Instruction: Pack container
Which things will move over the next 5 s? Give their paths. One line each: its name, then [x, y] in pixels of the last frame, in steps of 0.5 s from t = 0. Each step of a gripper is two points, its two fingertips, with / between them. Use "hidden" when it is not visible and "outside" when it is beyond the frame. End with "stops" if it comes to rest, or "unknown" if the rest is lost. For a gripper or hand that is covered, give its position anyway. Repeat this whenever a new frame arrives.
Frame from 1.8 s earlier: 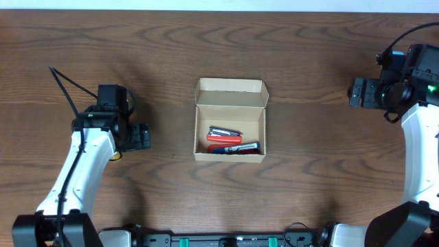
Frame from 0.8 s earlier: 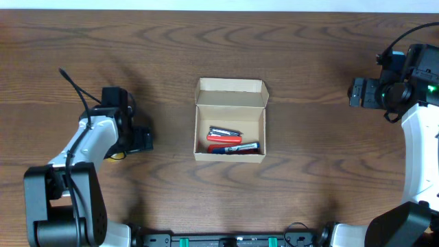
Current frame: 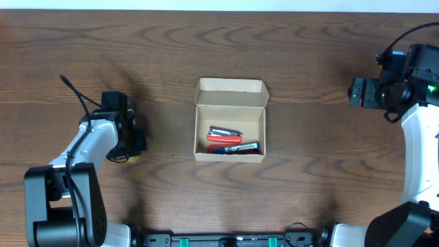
yellow tape roll: [131, 151] hidden hidden hidden hidden [223, 137] stops
robot's left gripper: [134, 151]/[137, 151] [163, 104]/[165, 104] [235, 115]/[236, 117] [228, 134]/[228, 135] [227, 136]/[227, 146] [219, 106]/[225, 130] [149, 79]/[156, 83] [147, 92]/[147, 92] [167, 106]/[167, 105] [189, 109]/[189, 109] [194, 106]/[194, 106]
robot's right gripper: [351, 91]/[388, 94] [351, 91]/[388, 94] [351, 91]/[388, 95] [351, 91]/[387, 95] [351, 91]/[387, 95] [350, 92]/[387, 95] [342, 91]/[355, 94] [313, 98]/[313, 98] [280, 108]/[280, 108] [268, 107]/[268, 107] [266, 101]/[266, 101]

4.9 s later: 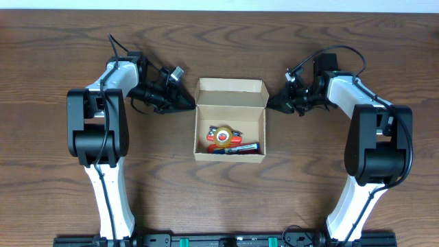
cardboard box with hinged lid: [230, 120] [230, 120] [230, 119] [230, 111] [230, 111] [232, 114] [231, 126] [230, 137] stops
robot's left gripper: [193, 108]/[193, 108] [195, 103]/[195, 103] [195, 100]/[196, 100] [209, 101]/[209, 101] [208, 108]/[208, 108] [203, 103]/[203, 102] [203, 104]/[203, 104] [192, 98]/[192, 98] [157, 103]/[168, 103] [144, 108]/[154, 109] [134, 116]/[139, 116]
robot's right gripper: [266, 104]/[266, 104] [266, 97]/[266, 97] [263, 100]/[263, 100] [252, 97]/[252, 97] [249, 98]/[249, 98] [247, 97]/[247, 97] [246, 92]/[246, 92] [238, 95]/[238, 95] [233, 104]/[233, 104] [246, 126]/[246, 126] [241, 143]/[241, 143]

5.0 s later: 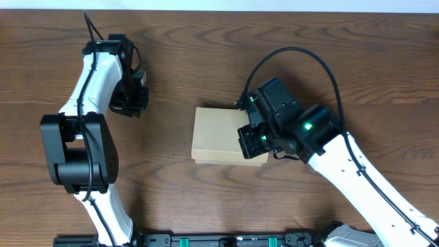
robot's left gripper: [134, 116]/[139, 116] [139, 124]/[143, 125] [138, 123]/[143, 124] [138, 122]/[142, 122] [135, 93]/[141, 95] [143, 138]/[151, 139] [127, 159]/[156, 162] [124, 158]/[158, 161] stops
robot's right gripper: [241, 143]/[241, 143] [233, 151]/[233, 151] [232, 147]/[232, 147] [226, 137]/[226, 137] [296, 84]/[297, 84] [310, 104]/[310, 104] [300, 147]/[323, 145] [294, 148]/[328, 145] [294, 148]/[328, 145] [310, 130]/[351, 124] [308, 130]/[349, 126]

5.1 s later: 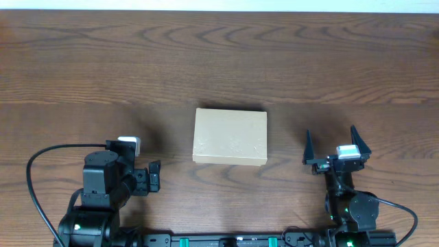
robot's left gripper: [125, 159]/[159, 163] [125, 159]/[159, 163] [125, 159]/[159, 163] [125, 159]/[159, 163] [125, 159]/[159, 163] [125, 160]/[159, 164] [119, 151]/[154, 154] [105, 140]/[142, 140] stops
robot's right gripper: [309, 131]/[350, 127] [308, 139]/[346, 136] [307, 139]/[345, 136] [314, 137]/[351, 138] stops

